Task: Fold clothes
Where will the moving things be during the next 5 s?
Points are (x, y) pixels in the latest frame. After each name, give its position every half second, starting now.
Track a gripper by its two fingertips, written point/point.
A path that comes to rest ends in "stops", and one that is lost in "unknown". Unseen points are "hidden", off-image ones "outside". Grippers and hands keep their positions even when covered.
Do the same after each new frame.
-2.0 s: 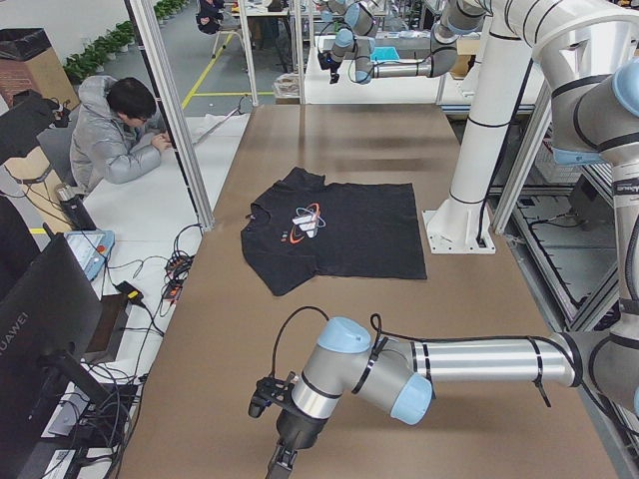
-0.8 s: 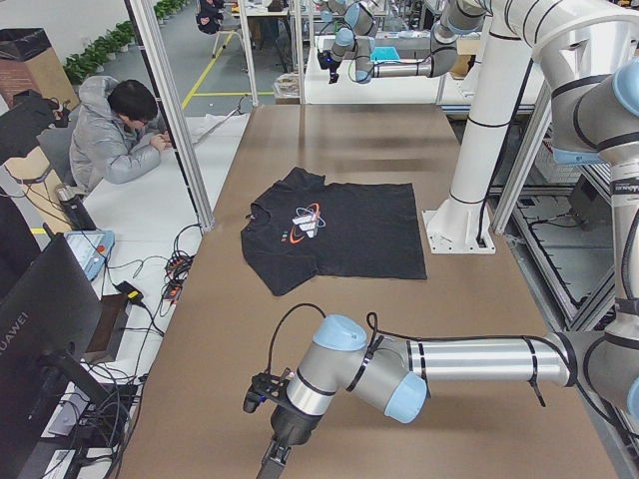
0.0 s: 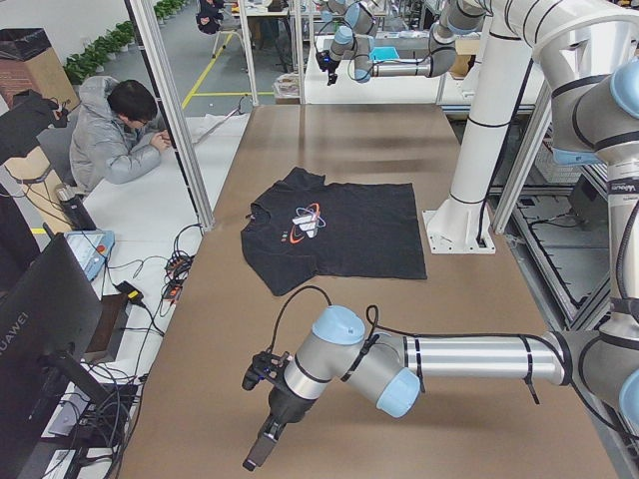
left gripper: (246, 468)/(252, 470) (225, 414)/(231, 415) (227, 345)/(233, 346) (233, 317)/(239, 318) (238, 299)/(244, 300) stops
right gripper: (329, 85)/(333, 84) (317, 92)/(321, 90) (307, 105)/(311, 104) (302, 127)/(306, 126) (299, 148)/(303, 147) (299, 161)/(303, 160) (299, 171)/(303, 170) (299, 172)/(302, 172) (297, 169)/(300, 169) (295, 165)/(298, 165) (293, 166)/(296, 166)

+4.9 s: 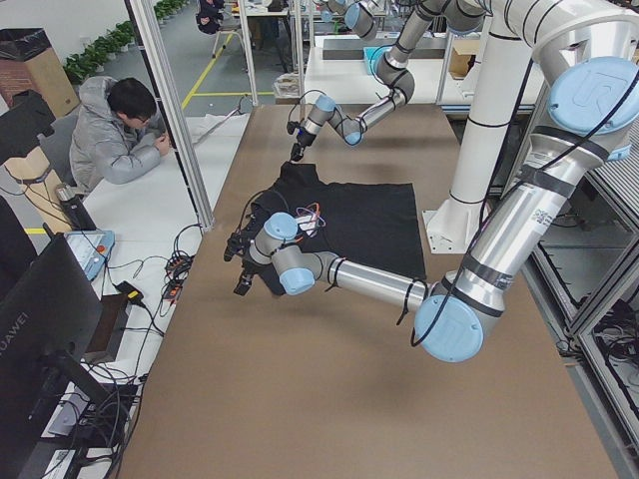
left gripper: (236, 293)/(242, 294) (236, 296)/(242, 297) (236, 298)/(242, 299) (238, 298)/(244, 299) (241, 293)/(247, 293) (245, 287)/(250, 286) (258, 281)/(261, 278) (285, 281)/(287, 275) (291, 291)/(291, 285) (295, 300)/(293, 294) (295, 292)/(294, 287)
right gripper: (293, 163)/(296, 163) (294, 174)/(297, 174) (295, 186)/(298, 186) (296, 191)/(299, 191) (296, 191)/(299, 191) (297, 191)/(301, 190) (298, 189)/(302, 187) (300, 184)/(304, 182) stops

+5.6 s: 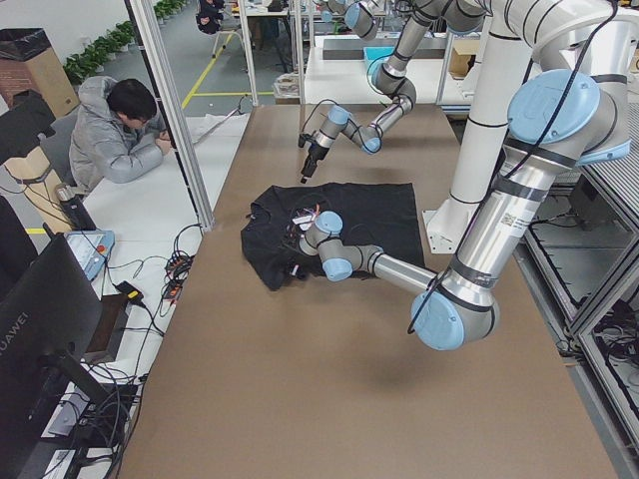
left gripper: (294, 275)/(294, 272) (294, 258)/(294, 255) (293, 242)/(293, 239) (290, 242)/(290, 239) (288, 242)/(288, 239) (286, 243)/(286, 240) (286, 244)/(286, 241) (286, 245)/(286, 242) (287, 244)/(287, 241) (287, 240)/(287, 237) (286, 237)/(286, 234)

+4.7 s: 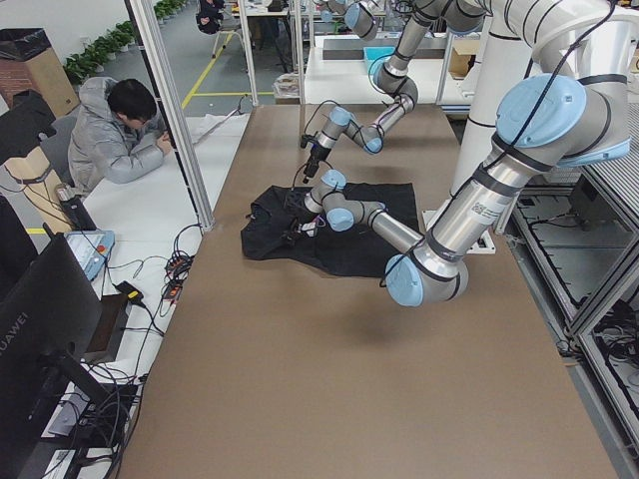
left gripper: (287, 238)/(287, 236) (285, 235)/(285, 232) (284, 232)/(284, 229) (282, 229)/(282, 226) (277, 226)/(277, 223) (273, 224)/(273, 221) (271, 225)/(271, 221) (275, 231)/(276, 225) (288, 239)/(287, 233) (300, 246)/(298, 241) (312, 252)/(309, 247)

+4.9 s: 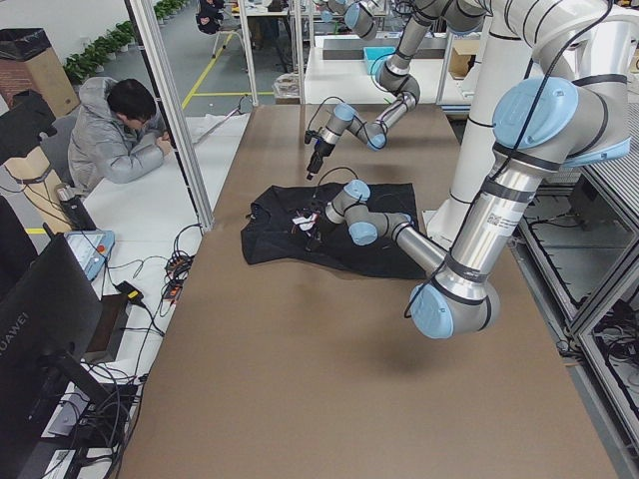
left gripper: (310, 251)/(307, 246) (317, 253)/(314, 248) (320, 256)/(317, 251) (324, 259)/(321, 254) (324, 255)/(321, 250) (320, 252)/(317, 248) (314, 258)/(311, 253) (313, 258)/(310, 254) (313, 257)/(310, 254) (308, 261)/(305, 258) (302, 266)/(299, 263)

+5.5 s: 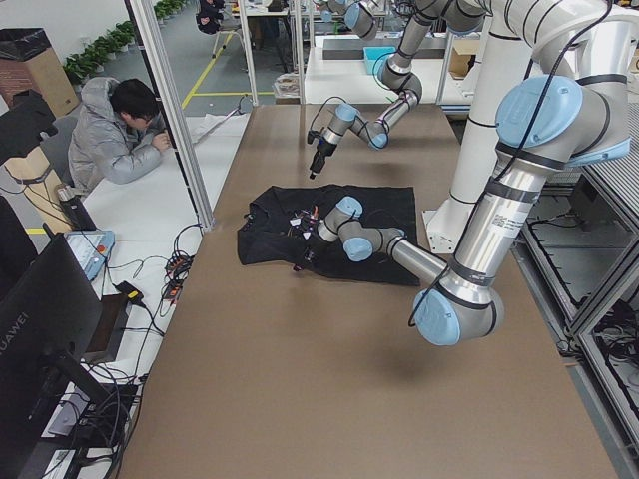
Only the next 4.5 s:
left gripper: (298, 270)/(295, 267) (314, 262)/(310, 258) (334, 258)/(330, 254) (349, 258)/(346, 254) (356, 262)/(353, 258) (363, 267)/(360, 262) stops
right gripper: (310, 179)/(315, 178) (313, 178)/(317, 176) (329, 174)/(333, 172) (350, 173)/(354, 172) (376, 181)/(379, 180) (400, 188)/(403, 187) (403, 190)/(406, 189) stops

